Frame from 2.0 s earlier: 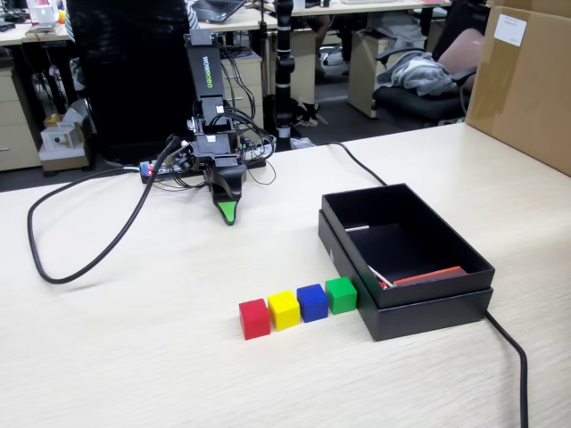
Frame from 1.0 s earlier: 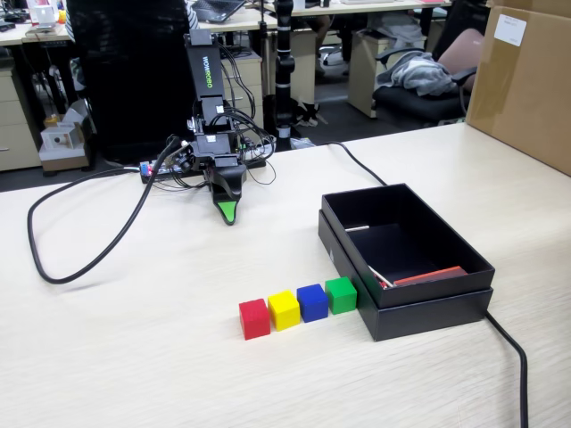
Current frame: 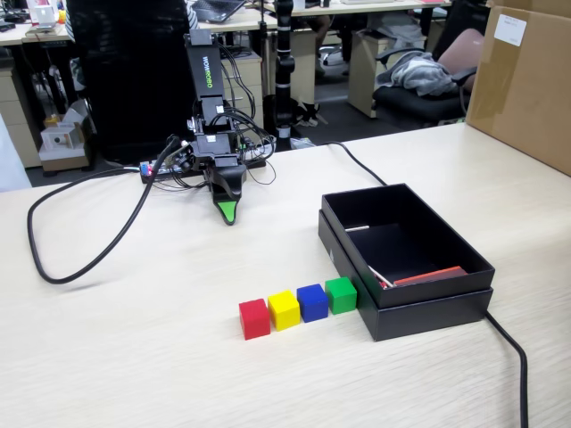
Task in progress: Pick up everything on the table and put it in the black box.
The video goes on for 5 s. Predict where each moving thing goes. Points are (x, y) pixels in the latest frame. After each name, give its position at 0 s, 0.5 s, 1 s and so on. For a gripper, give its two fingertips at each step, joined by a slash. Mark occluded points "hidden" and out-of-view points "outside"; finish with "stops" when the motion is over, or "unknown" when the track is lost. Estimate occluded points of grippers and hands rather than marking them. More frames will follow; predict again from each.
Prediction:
red cube: (254, 318) (254, 318) (254, 318) (254, 318) (266, 300) (295, 255) (324, 210) (352, 195) (376, 224) (396, 248) (396, 248)
black robot gripper: (230, 224)/(237, 199) (240, 222)/(248, 197) (237, 210)/(247, 203) (240, 242)/(246, 247) (251, 271)/(257, 289) (282, 239)/(293, 252) (313, 207)/(329, 216) (338, 189)/(360, 193) (356, 193)/(383, 190) (357, 209)/(386, 205) (291, 274)/(309, 292)

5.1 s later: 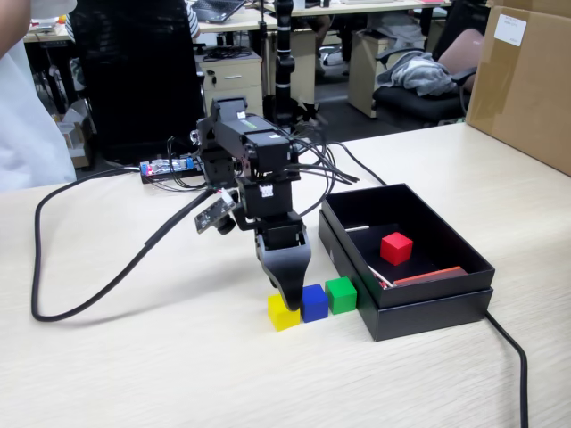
yellow cube: (284, 310) (280, 308) (310, 255) (370, 201) (378, 234) (376, 245) (375, 255) stops
blue cube: (312, 302) (312, 302) (312, 302) (312, 302) (312, 302) (312, 302) (312, 302) (312, 302) (310, 297) (314, 249) (360, 215)
black robot gripper: (277, 287)/(294, 309) (274, 301)/(286, 326) (304, 256)/(316, 270) (360, 205)/(381, 214) (360, 227)/(380, 238) (340, 217)/(362, 221) (320, 208)/(344, 203) (308, 267)/(327, 279) (302, 292)/(314, 310) (306, 251)/(316, 265) (350, 218)/(367, 230)

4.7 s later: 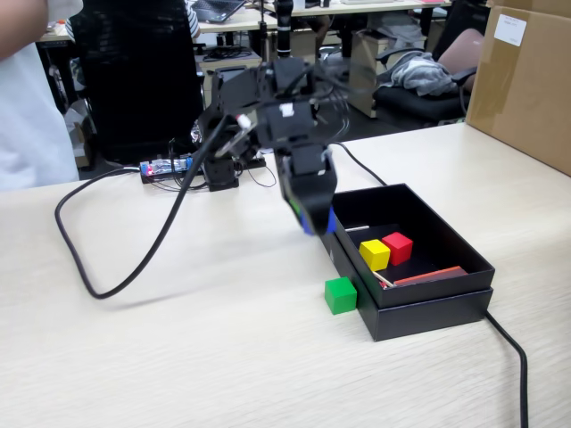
blue cube: (317, 218) (388, 212) (397, 234) (397, 233) (397, 233) (397, 233) (400, 233) (403, 233) stops
green cube: (341, 295) (341, 295) (341, 295) (341, 295) (341, 295) (337, 287) (348, 271) (364, 255) (379, 239) stops
black robot gripper: (308, 223)/(320, 235) (377, 214)/(399, 226) (382, 230)/(407, 236) (334, 214)/(353, 211) (322, 264)/(343, 277) (325, 284)/(339, 300) (338, 273)/(351, 288) (351, 256)/(368, 271) (365, 240)/(385, 255) (359, 193)/(390, 186) (265, 133)/(285, 124)

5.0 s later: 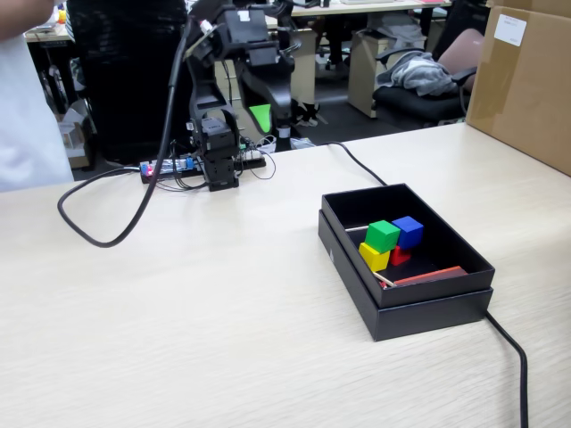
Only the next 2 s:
black robot gripper: (265, 133)/(285, 124) (233, 183)/(239, 167) (233, 197)/(240, 178) (234, 212)/(240, 188) (235, 224)/(241, 197)

